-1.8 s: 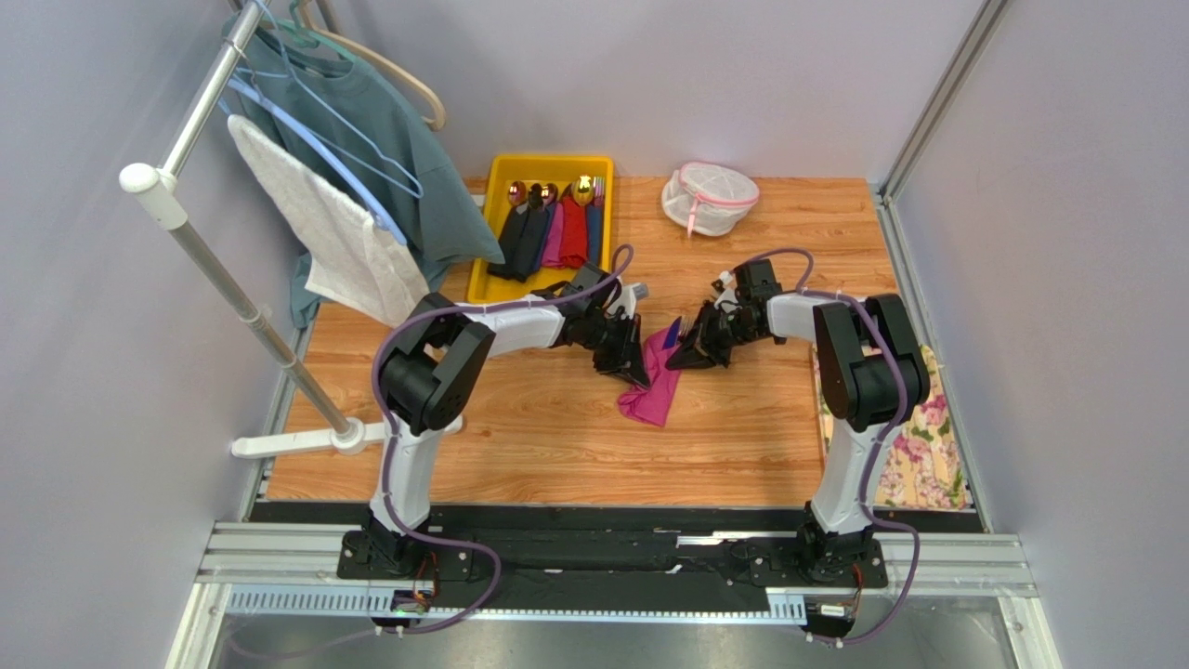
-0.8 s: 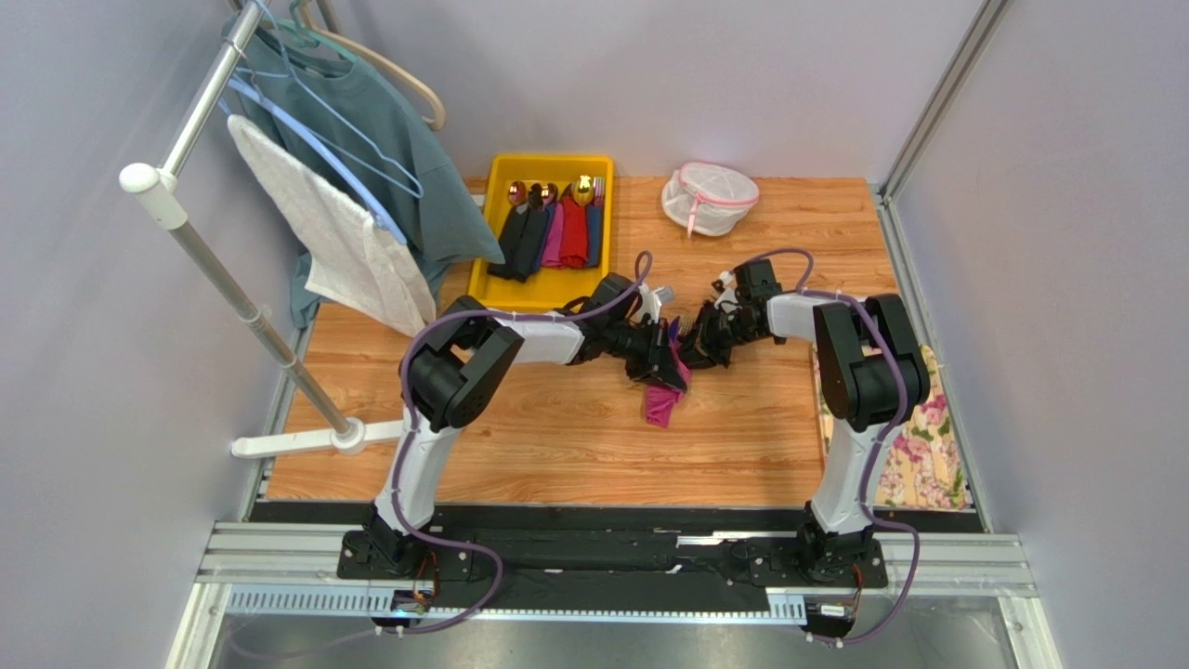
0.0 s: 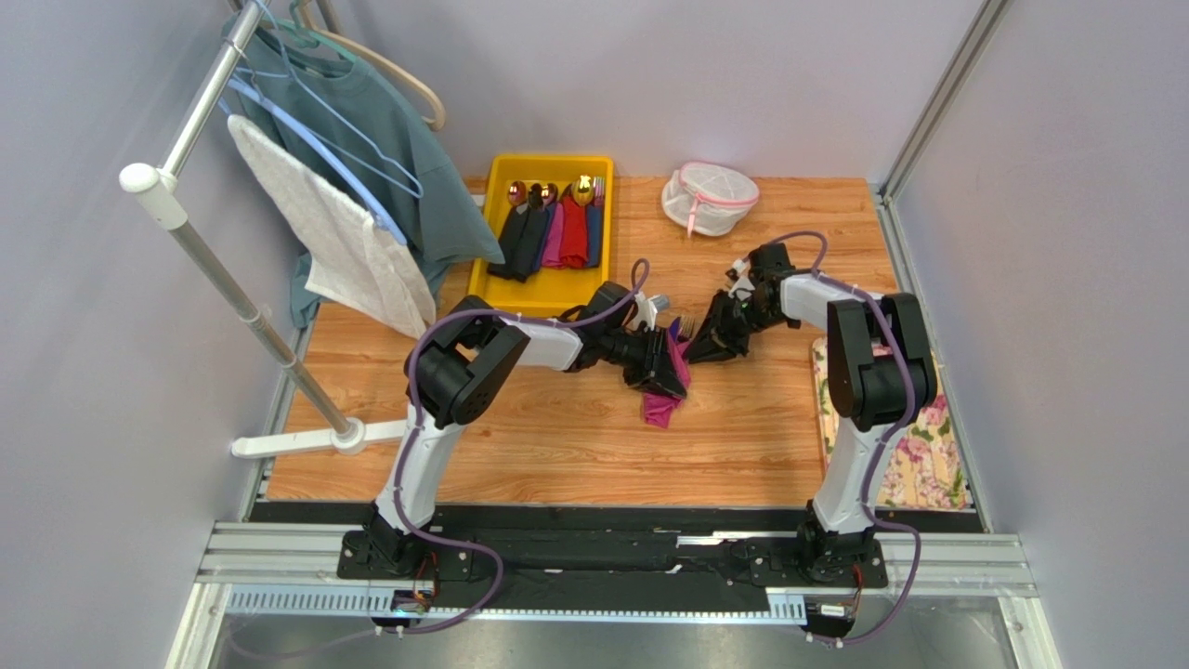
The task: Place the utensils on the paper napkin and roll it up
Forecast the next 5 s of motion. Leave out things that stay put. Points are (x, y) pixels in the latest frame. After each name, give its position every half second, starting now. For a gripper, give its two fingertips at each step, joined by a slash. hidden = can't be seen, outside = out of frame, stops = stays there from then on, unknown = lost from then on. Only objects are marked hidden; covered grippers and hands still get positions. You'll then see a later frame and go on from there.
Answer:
robot's left gripper: (681, 397)/(686, 395) (682, 397)/(687, 395) (682, 398)/(682, 398) (682, 400)/(682, 400) (677, 398)/(686, 397) (664, 390)/(666, 389) (667, 411)/(667, 411) (671, 405)/(671, 405) (671, 405)/(671, 405) (668, 402)/(671, 402) (664, 414)/(666, 414)
robot's right gripper: (684, 356)/(688, 359) (676, 349)/(690, 361) (669, 356)/(683, 366) (673, 360)/(680, 365) (677, 364)/(677, 364) (676, 364)/(677, 364) (674, 357)/(675, 357) (682, 327)/(688, 331) (665, 364)/(666, 365) stops

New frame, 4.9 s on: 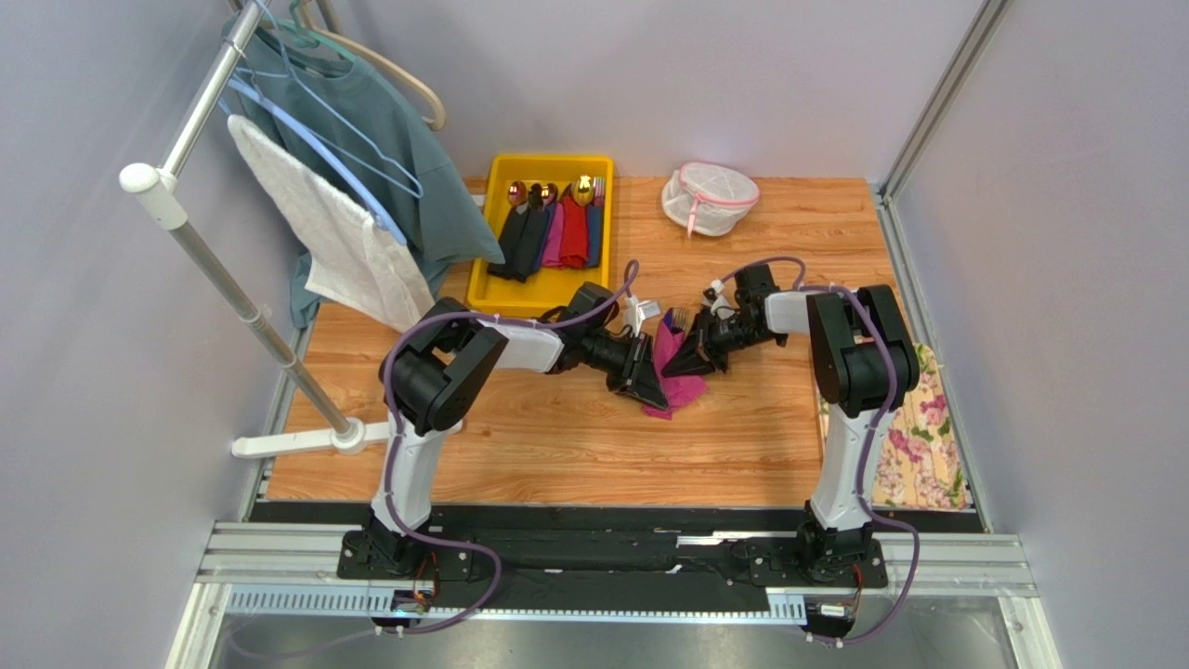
pink paper napkin: (672, 375) (674, 375) (674, 375) (674, 375) (674, 375) (674, 375) (674, 375) (672, 375) (671, 371) (670, 359) (670, 328)
dark metal fork: (671, 357) (672, 357) (672, 357) (672, 357) (671, 357) (671, 357) (671, 357) (669, 357) (671, 351) (671, 337) (668, 303)
blue metal knife: (663, 355) (665, 355) (665, 355) (665, 355) (665, 355) (665, 355) (665, 355) (664, 355) (665, 350) (665, 336) (662, 303)
robot's left gripper: (666, 407)/(669, 406) (664, 415)/(664, 415) (664, 415)/(664, 415) (664, 415)/(664, 415) (664, 415)/(664, 415) (664, 415)/(664, 415) (664, 415)/(664, 415) (664, 414)/(664, 414) (659, 403)/(667, 401) (636, 345)/(661, 349) (600, 294)/(630, 308)
robot's right gripper: (664, 373)/(664, 373) (664, 369)/(666, 372) (664, 341)/(666, 343) (666, 364)/(667, 365) (671, 347)/(676, 353) (668, 328)/(687, 337) (668, 355)/(685, 362) (668, 358)/(672, 359) (673, 349)/(673, 349) (673, 334)/(673, 334) (672, 314)/(672, 314)

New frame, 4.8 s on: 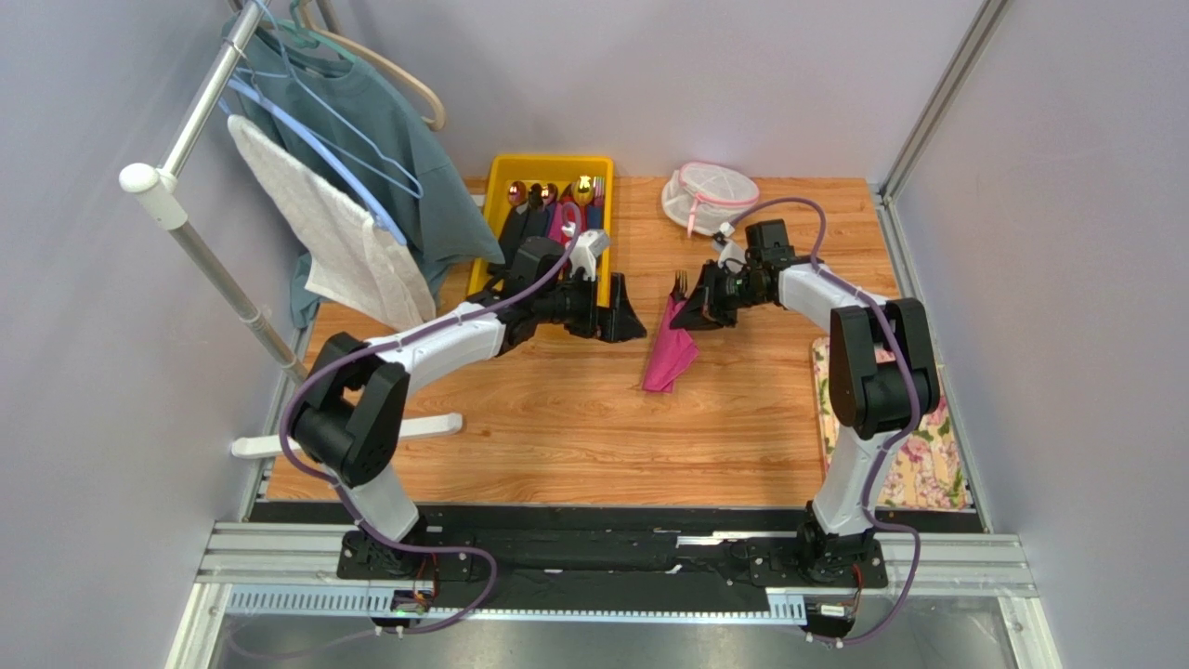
pink paper napkin: (669, 349) (671, 303) (653, 309) (641, 312) (639, 312) (639, 312) (638, 311) (637, 310) stops
dark metal fork: (669, 325) (667, 275) (644, 281) (631, 284) (629, 286) (628, 289) (628, 283) (628, 279) (628, 280) (633, 285) (635, 288)
blue metal knife: (663, 325) (661, 275) (635, 277) (619, 280) (616, 281) (615, 283) (615, 279) (615, 276) (615, 276) stops
robot's left gripper: (611, 325)/(644, 332) (595, 264)/(614, 280) (614, 248)/(617, 277) (626, 261)/(623, 281) (631, 268)/(628, 282) (633, 270)/(632, 272) (632, 266)/(632, 266) (630, 257)/(630, 257) (630, 257)/(630, 257) (640, 269)/(640, 269) (643, 267)/(643, 267)
robot's right gripper: (673, 325)/(673, 325) (669, 275)/(669, 275) (644, 277)/(644, 277) (630, 288)/(630, 288) (628, 287)/(628, 287) (627, 290)/(627, 290) (628, 291)/(631, 285) (650, 306)/(665, 281) (675, 324)/(675, 324) (661, 321)/(661, 321) (640, 317)/(640, 317)

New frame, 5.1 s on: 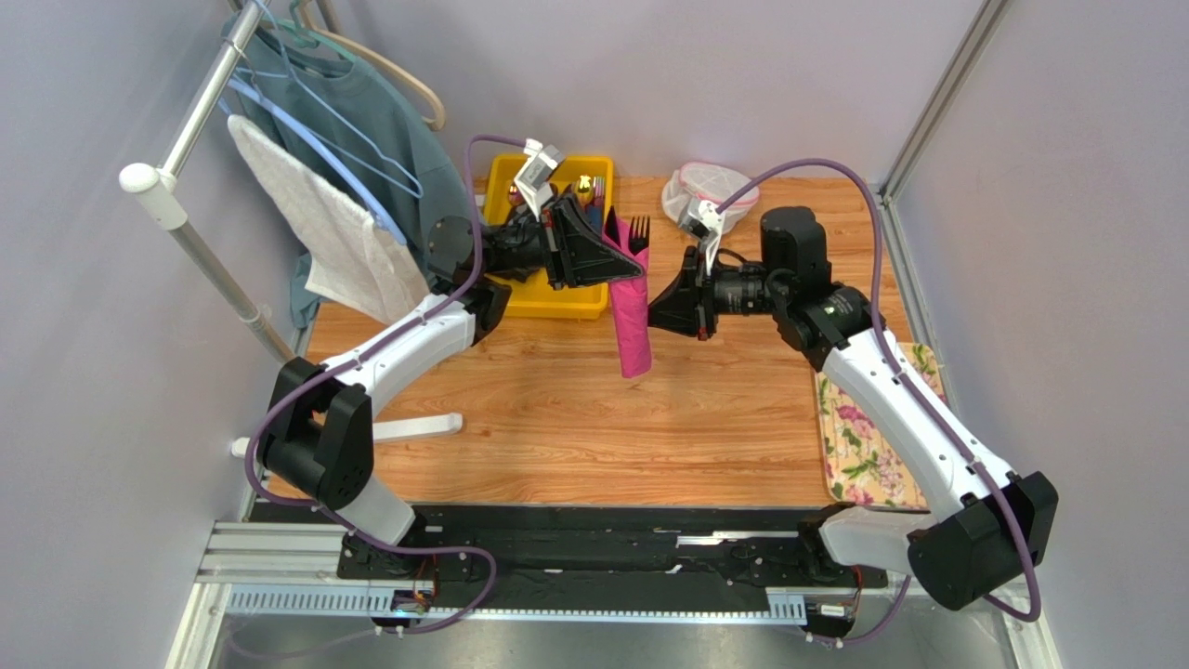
pink paper napkin: (630, 303) (628, 298) (630, 292) (640, 285) (640, 281) (639, 282) (639, 284) (641, 288) (639, 289) (641, 270) (643, 254)
dark metal fork: (635, 288) (635, 283) (635, 273) (634, 253) (634, 251) (638, 254) (642, 259) (646, 262) (645, 261) (646, 250) (647, 232)
blue metal knife: (622, 282) (622, 278) (622, 270) (620, 254) (620, 252) (625, 256) (629, 260) (631, 262) (630, 261) (636, 250) (637, 230)
robot's left gripper: (643, 267)/(643, 267) (644, 265)/(644, 265) (640, 250)/(640, 250) (634, 231)/(634, 231) (633, 229)/(633, 229) (639, 234)/(639, 234) (647, 240)/(647, 240) (650, 242)/(650, 242) (649, 243)/(649, 243) stops
robot's right gripper: (637, 319)/(637, 319) (624, 320)/(624, 320) (635, 311)/(637, 307) (677, 294)/(700, 275) (653, 286)/(669, 277) (632, 298)/(653, 289) (628, 304)/(650, 293) (626, 313)/(637, 305) (627, 313)/(629, 310) (630, 297)/(632, 295) (629, 278)/(631, 276)

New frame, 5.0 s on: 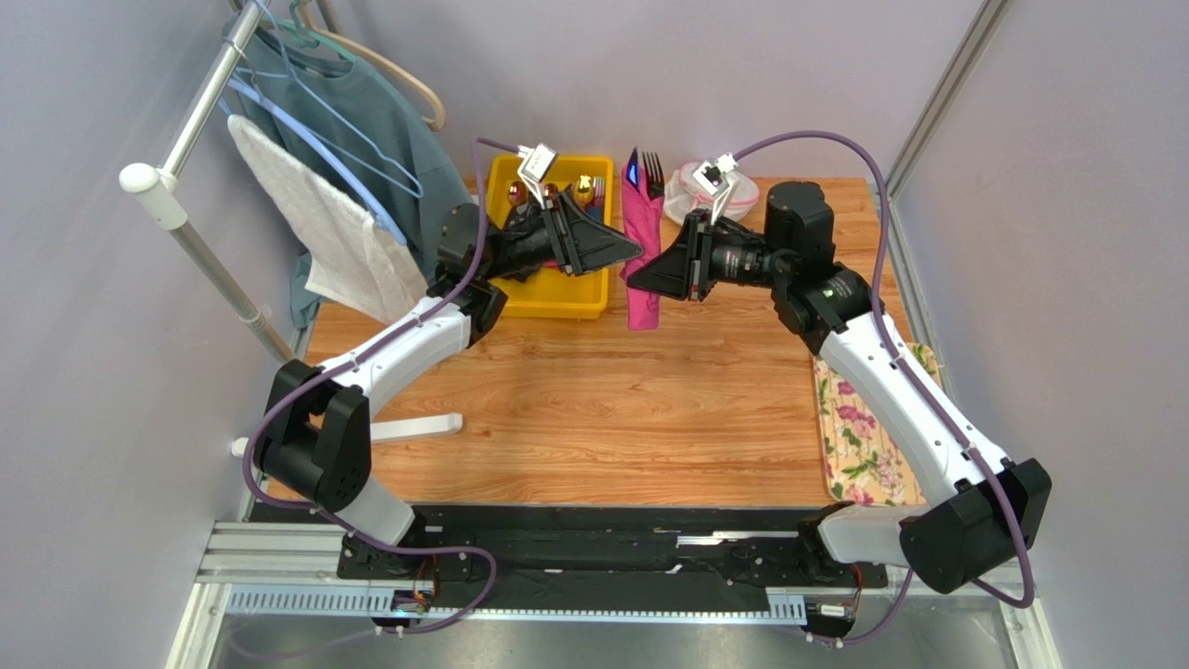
robot's right gripper: (629, 278)/(631, 277) (629, 271)/(632, 269) (627, 273)/(636, 267) (635, 297)/(636, 296) (636, 295)/(649, 285) (653, 233)/(668, 226) (650, 221)/(655, 220) (645, 227)/(646, 227) (645, 225)/(645, 225) stops

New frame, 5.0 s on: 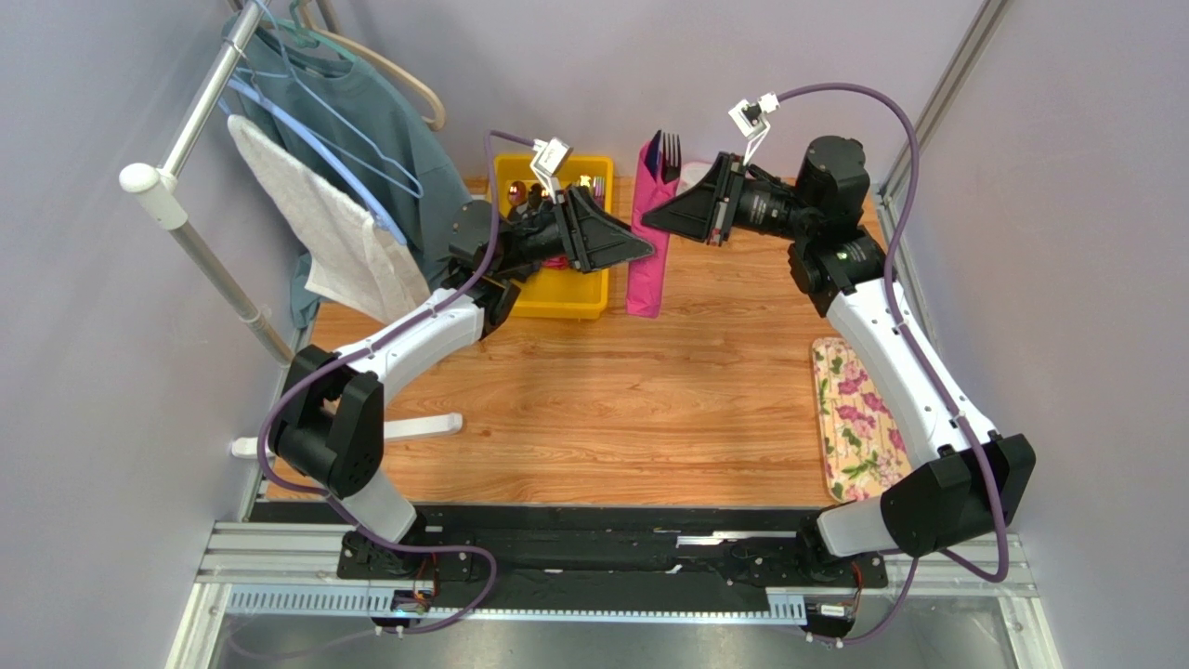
pink paper napkin: (650, 234) (646, 230) (643, 229) (644, 238) (646, 235) (648, 234) (629, 237) (601, 233) (569, 247) (549, 252) (549, 254)
dark metal fork: (658, 216) (656, 210) (652, 210) (652, 218) (654, 216) (656, 217) (639, 219) (610, 219) (574, 234) (553, 239) (552, 240)
blue metal knife: (648, 214) (646, 208) (643, 209) (644, 216) (646, 214) (648, 215) (629, 217) (603, 215) (569, 233) (549, 237) (548, 238)
robot's left gripper: (655, 240)/(654, 246) (656, 241)/(654, 248) (671, 244)/(666, 252) (658, 246)/(655, 249) (656, 248)/(655, 250) (654, 249)/(654, 249) (637, 249)/(637, 249) (604, 245)/(604, 245) (569, 257)/(569, 257) (550, 262)/(550, 262) (551, 267)/(551, 267)
robot's right gripper: (643, 216)/(643, 216) (643, 211)/(643, 210) (639, 209)/(639, 209) (640, 220)/(640, 220) (642, 216)/(643, 215) (644, 215)/(645, 215) (644, 228)/(670, 219) (666, 228)/(696, 222) stops

